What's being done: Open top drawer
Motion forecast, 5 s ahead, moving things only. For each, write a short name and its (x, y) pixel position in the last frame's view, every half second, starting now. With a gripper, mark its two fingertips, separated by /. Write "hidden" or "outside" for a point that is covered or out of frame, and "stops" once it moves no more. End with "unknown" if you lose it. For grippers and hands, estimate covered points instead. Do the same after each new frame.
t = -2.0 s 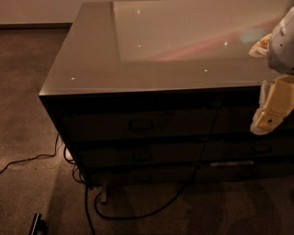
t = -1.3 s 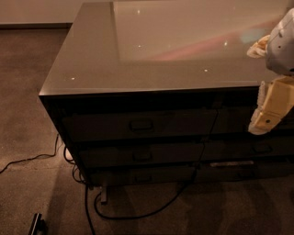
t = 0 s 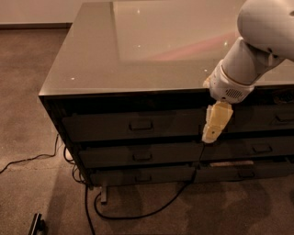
robot gripper: (206, 140)/(204, 85) (191, 144)/(190, 91) (181, 148)/(180, 99) (175, 151)/(172, 103) (166, 152)/(163, 105) (166, 152)/(164, 105) (164, 153)/(164, 106) (162, 152)/(164, 108) (159, 151)/(164, 110) (157, 150)/(161, 111) (154, 149)/(158, 112)

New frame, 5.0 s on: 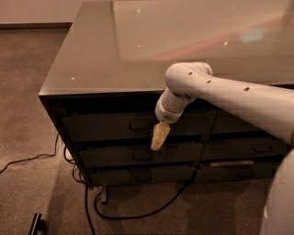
dark gray drawer with metal handle: (140, 125) (140, 126) (140, 127) (140, 130) (141, 137) (140, 131) (140, 129) (140, 130) (140, 134) (141, 139) (141, 143)
green snack bag: hidden hidden hidden hidden (142, 111) (141, 103) (141, 100) (141, 102) (141, 106) (142, 113) (142, 118)
robot gripper: (154, 149)/(158, 112) (154, 146)/(156, 115) (154, 144)/(155, 119) (155, 143)/(153, 121) (158, 146)/(152, 120) (156, 141)/(153, 123) (152, 147)/(153, 114) (154, 162)/(152, 114) (155, 159)/(153, 125) (155, 158)/(155, 137) (156, 165)/(156, 143)

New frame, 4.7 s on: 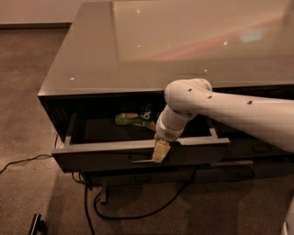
dark gray drawer with metal handle: (141, 141) (141, 144) (141, 148) (142, 153) (142, 157) stops
green snack bag: (142, 116) (142, 119) (142, 123) (142, 128) (143, 133) (143, 136) stops
robot gripper: (156, 162)/(156, 141) (156, 167)/(157, 145) (152, 190)/(156, 150) (145, 222)/(154, 161) (142, 230)/(152, 168) (142, 224)/(151, 164) (146, 208)/(153, 154) (151, 192)/(158, 144) (158, 180)/(165, 136) (162, 174)/(168, 131) (162, 168)/(169, 131)

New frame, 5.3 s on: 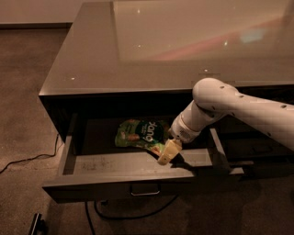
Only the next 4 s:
dark gray drawer with metal handle: (142, 159) (142, 159) (142, 159) (142, 159) (143, 161) (143, 164) stops
green snack bag: (143, 136) (143, 136) (143, 136) (143, 136) (143, 138) (144, 141) stops
robot gripper: (161, 163)/(169, 132) (165, 162)/(169, 140) (168, 161)/(169, 148) (171, 164)/(167, 157) (170, 170)/(166, 164) (170, 173)/(165, 167) (170, 174)/(165, 168) (168, 175)/(164, 170) (164, 178)/(162, 174)

